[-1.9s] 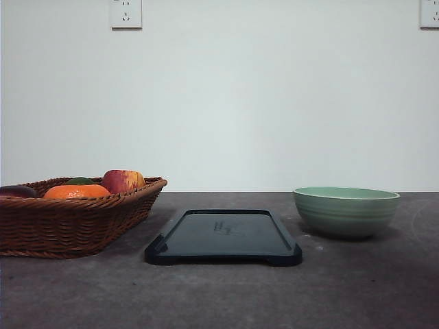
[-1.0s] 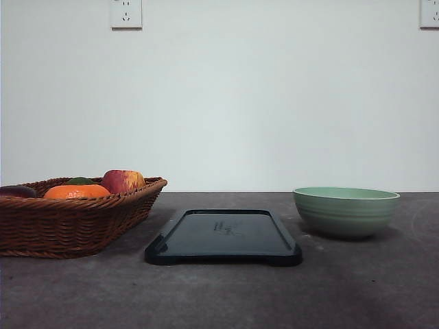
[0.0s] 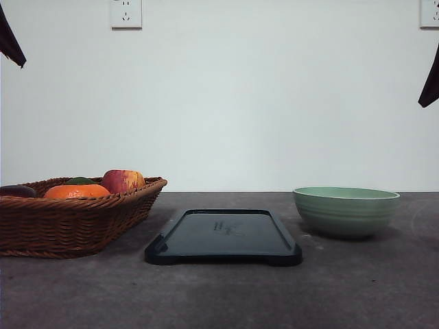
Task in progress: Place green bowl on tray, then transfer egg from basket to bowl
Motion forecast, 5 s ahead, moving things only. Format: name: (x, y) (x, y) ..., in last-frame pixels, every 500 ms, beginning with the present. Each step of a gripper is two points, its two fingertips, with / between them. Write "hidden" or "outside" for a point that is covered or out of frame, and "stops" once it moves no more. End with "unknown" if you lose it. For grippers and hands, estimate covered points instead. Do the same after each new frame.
green bowl: (346, 212) (346, 212) (346, 212) (352, 208) (321, 155) (258, 172) (223, 196) (222, 206) stops
robot's left gripper: outside/(20, 68) outside/(24, 67) outside/(27, 63) outside/(29, 61) outside/(29, 61) outside/(29, 61) outside/(29, 61) outside/(29, 61) outside/(29, 61) outside/(30, 60) (9, 96)/(42, 73)
robot's right gripper: (423, 109)/outside (387, 132)/(415, 142) (375, 175)/(400, 181) (393, 215)/(393, 215) (361, 157)/(361, 157) (278, 151)/(278, 151) (262, 200)/(262, 200) (250, 199)/(263, 200) (241, 147)/(253, 150) (257, 127)/(269, 130) (350, 168)/(364, 171)

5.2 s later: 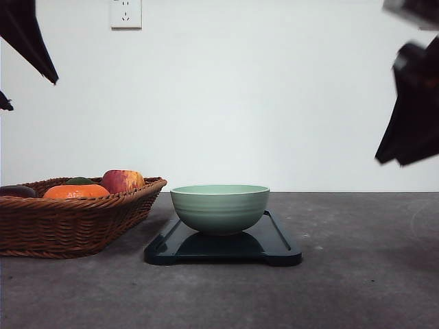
brown egg: hidden hidden hidden hidden hidden hidden (92, 158) (154, 77) (206, 98) (222, 167) (220, 199)
robot's left gripper: (20, 105)/(54, 85) (56, 118)/(87, 109) (66, 174)/(97, 169) (68, 209)/(98, 205) (69, 216)/(97, 212) (78, 215)/(86, 214) (84, 163)/(91, 162) (160, 78)/(165, 73) (211, 102)/(219, 96) (228, 172)/(237, 168) (224, 209)/(233, 206)
robot's right gripper: (375, 164)/(389, 166) (379, 141)/(394, 145) (381, 142)/(396, 145) (381, 142)/(396, 145) (381, 142)/(396, 145) (381, 142)/(396, 146) (381, 142)/(396, 146) (377, 136)/(392, 140) stops

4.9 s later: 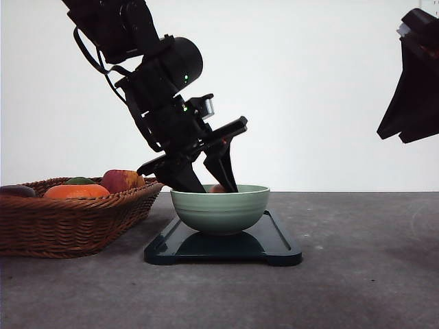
robot's left gripper: (225, 204)/(234, 201) (226, 214)/(243, 209) (223, 194)/(247, 185) (200, 129)/(225, 116) (120, 118)/(147, 107) (36, 130)/(65, 117) (36, 149)/(36, 149) (34, 141)/(34, 141) outside outside outside
robot's right gripper: (377, 137)/(392, 141) (378, 138)/(393, 142) (382, 143)/(398, 147) (382, 143)/(398, 147) (382, 144)/(398, 147) (382, 144)/(398, 147) (388, 145)/(389, 145) (387, 145)/(388, 145) (387, 145)/(388, 145) (386, 143)/(387, 143) (380, 135)/(381, 136)

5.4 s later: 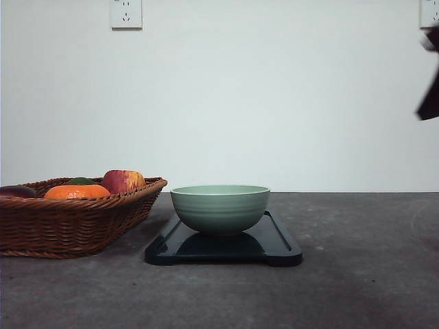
robot's right gripper: (411, 119)/(413, 119) outside outside stops

